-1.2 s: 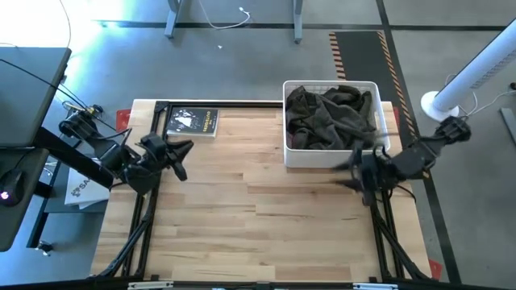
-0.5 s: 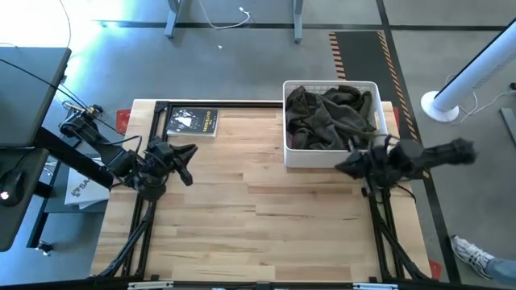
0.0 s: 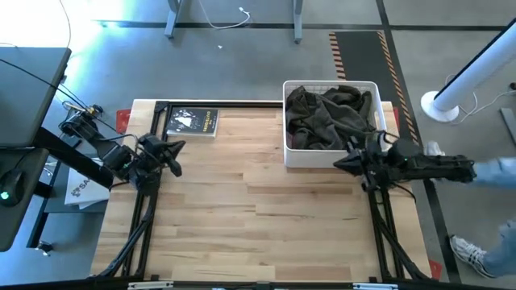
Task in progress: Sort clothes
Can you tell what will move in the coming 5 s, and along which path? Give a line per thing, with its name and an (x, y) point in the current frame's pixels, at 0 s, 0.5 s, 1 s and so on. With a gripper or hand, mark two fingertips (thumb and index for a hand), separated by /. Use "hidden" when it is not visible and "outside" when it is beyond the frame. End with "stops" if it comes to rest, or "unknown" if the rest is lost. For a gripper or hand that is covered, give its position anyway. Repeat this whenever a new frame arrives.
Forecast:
human hand: outside outside (465, 27)/(461, 32) (479, 16)/(475, 23) outside outside outside outside outside outside outside
robot's left gripper: (185, 141)/(186, 141) (197, 153)/(197, 153) (201, 144)/(201, 144) (195, 145)/(195, 145) (199, 146)/(199, 146) stops
robot's right gripper: (334, 164)/(334, 164) (333, 164)/(333, 164) (338, 171)/(338, 171) (339, 171)/(339, 171) (334, 161)/(334, 161) (359, 172)/(359, 172) (345, 204)/(345, 204) (325, 170)/(325, 170) (329, 179)/(329, 179) (336, 175)/(336, 175) (327, 173)/(327, 173)

